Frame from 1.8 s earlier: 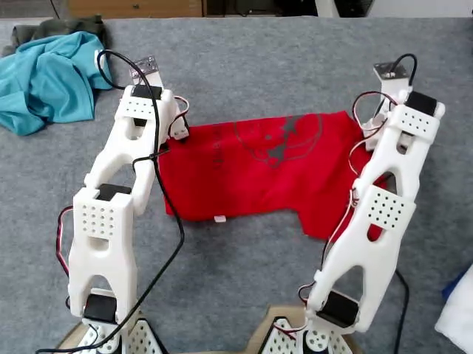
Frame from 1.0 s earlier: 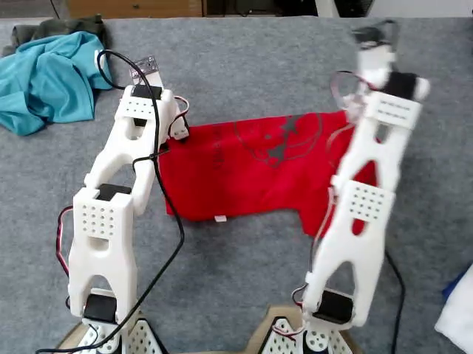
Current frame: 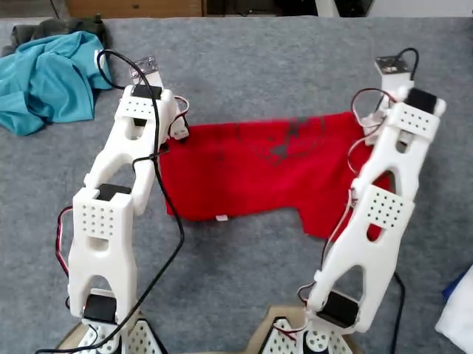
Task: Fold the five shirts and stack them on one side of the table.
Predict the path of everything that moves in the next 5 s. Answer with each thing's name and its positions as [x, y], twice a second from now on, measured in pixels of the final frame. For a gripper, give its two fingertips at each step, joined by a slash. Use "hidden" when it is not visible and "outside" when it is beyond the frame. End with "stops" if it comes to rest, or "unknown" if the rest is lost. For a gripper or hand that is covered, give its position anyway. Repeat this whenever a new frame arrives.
left gripper: [163, 147]/[183, 141] [163, 147]/[188, 138] [157, 112]/[188, 108] [188, 128]/[222, 128] [167, 165]/[202, 167] [154, 183]/[188, 186] [150, 192]/[182, 195] [150, 195]/[182, 198] stops
right gripper: [379, 147]/[372, 147] [399, 134]/[385, 134] [412, 130]/[398, 134] [398, 180]/[384, 192] [389, 212]/[380, 229] [379, 212]/[373, 234] [374, 212]/[369, 236] [372, 214]/[367, 236] [370, 215]/[366, 236] [368, 218]/[365, 235] [367, 220]/[366, 227]

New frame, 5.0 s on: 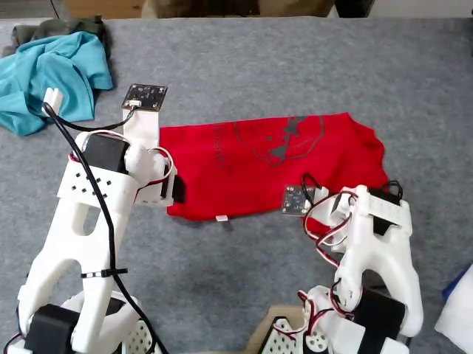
stack of folded white and blue shirts: [460, 310] [460, 310] [466, 292] [460, 258] [454, 204] [452, 201] [453, 216] [455, 244] [457, 258] [455, 264] [453, 270]
left gripper: [151, 197]/[182, 201] [151, 197]/[182, 201] [151, 197]/[182, 201] [151, 197]/[182, 201] [151, 198]/[182, 203] [151, 198]/[181, 204] [152, 199]/[182, 203] [155, 198]/[187, 198] [160, 195]/[195, 187] [162, 193]/[197, 185] [164, 191]/[198, 183]
right gripper: [367, 220]/[366, 227] [367, 217]/[366, 223] [372, 215]/[370, 221] [378, 189]/[377, 196] [376, 172]/[375, 178] [374, 159]/[372, 167] [372, 157]/[369, 172] [371, 169]/[368, 190] [361, 194]/[358, 217] [361, 200]/[357, 221] [360, 207]/[357, 226]

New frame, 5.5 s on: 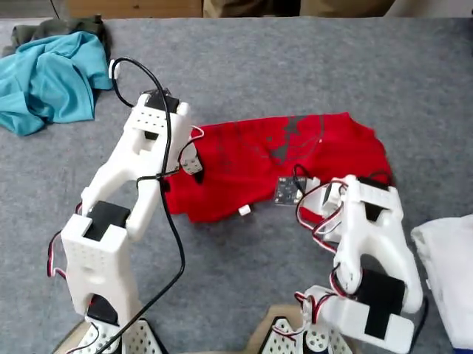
left gripper: [166, 189]/[200, 181] [166, 189]/[200, 181] [166, 189]/[200, 181] [167, 187]/[200, 180] [170, 178]/[200, 172] [176, 168]/[189, 165] [177, 155]/[183, 153] [173, 142]/[182, 141] [160, 141]/[179, 139] [158, 150]/[173, 149] [159, 143]/[165, 141]
right gripper: [359, 213]/[356, 231] [362, 206]/[360, 217] [368, 190]/[366, 197] [373, 172]/[371, 178] [359, 186]/[358, 193] [359, 186]/[357, 193] [358, 188]/[356, 194] [357, 189]/[356, 195] stops

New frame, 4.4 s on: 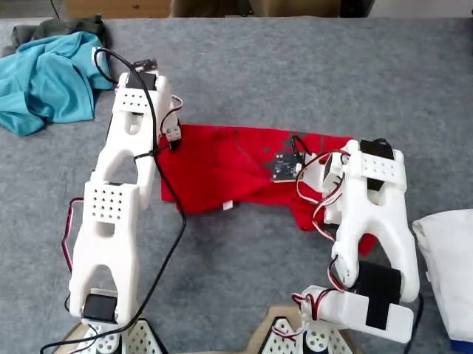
red t-shirt: [276, 176] [276, 176] [275, 175] [275, 174] [270, 167] stops
left gripper: [157, 152]/[174, 150] [159, 145]/[166, 142] [159, 141]/[167, 138] [158, 138]/[169, 135] [159, 144]/[175, 142] [159, 150]/[177, 148] stops
right gripper: [356, 189]/[354, 195] [356, 191]/[354, 197] [356, 189]/[355, 196] [357, 186]/[355, 193] [363, 167]/[361, 174] [364, 159]/[362, 165] [363, 155]/[360, 161] [361, 150]/[358, 156] [360, 150]/[355, 155] [359, 150]/[353, 154] [359, 155]/[347, 164]

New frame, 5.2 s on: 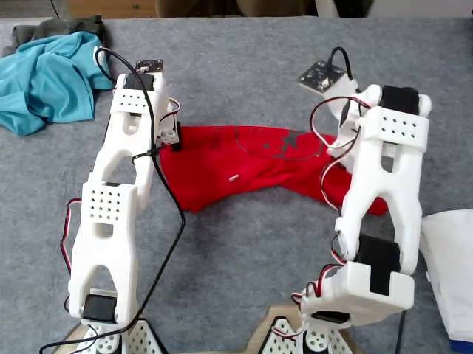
left gripper: [159, 150]/[177, 149] [159, 150]/[177, 149] [159, 150]/[177, 149] [159, 150]/[177, 149] [157, 149]/[179, 147] [172, 174]/[193, 177] [186, 199]/[206, 206] [180, 198]/[193, 204] [173, 198]/[180, 202] [162, 184]/[177, 187] [151, 170]/[173, 171]
right gripper: [359, 157]/[344, 167] [350, 161]/[336, 170] [341, 165]/[328, 173] [320, 172]/[307, 178] [341, 154]/[326, 163] [343, 151]/[328, 158] [344, 148]/[330, 153] [345, 147]/[331, 152] [345, 147]/[331, 152] [354, 134]/[340, 140] [363, 122]/[348, 129]

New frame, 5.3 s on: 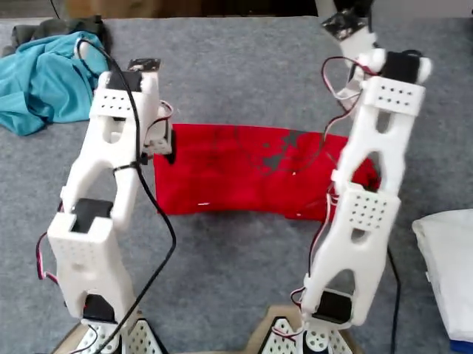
red t-shirt: [266, 173] [266, 173] [261, 172] [238, 166] [235, 165] [254, 169] [266, 172] stops
left gripper: [145, 162]/[171, 162] [143, 160]/[175, 156] [151, 163]/[168, 161] [135, 153]/[142, 151] [156, 146]/[163, 145] [214, 146]/[221, 147] [256, 156]/[262, 157] [278, 172]/[285, 174] [287, 175]/[308, 176] [224, 132]/[253, 127] [184, 144]/[210, 139]
right gripper: [368, 114]/[353, 122] [395, 128]/[378, 133] [397, 128]/[380, 134] [404, 133]/[386, 139] [414, 146]/[393, 150] [424, 161]/[400, 163] [437, 173]/[410, 175] [438, 173]/[412, 176] [438, 173]/[412, 176] [406, 169]/[381, 176] [336, 192]/[318, 207]

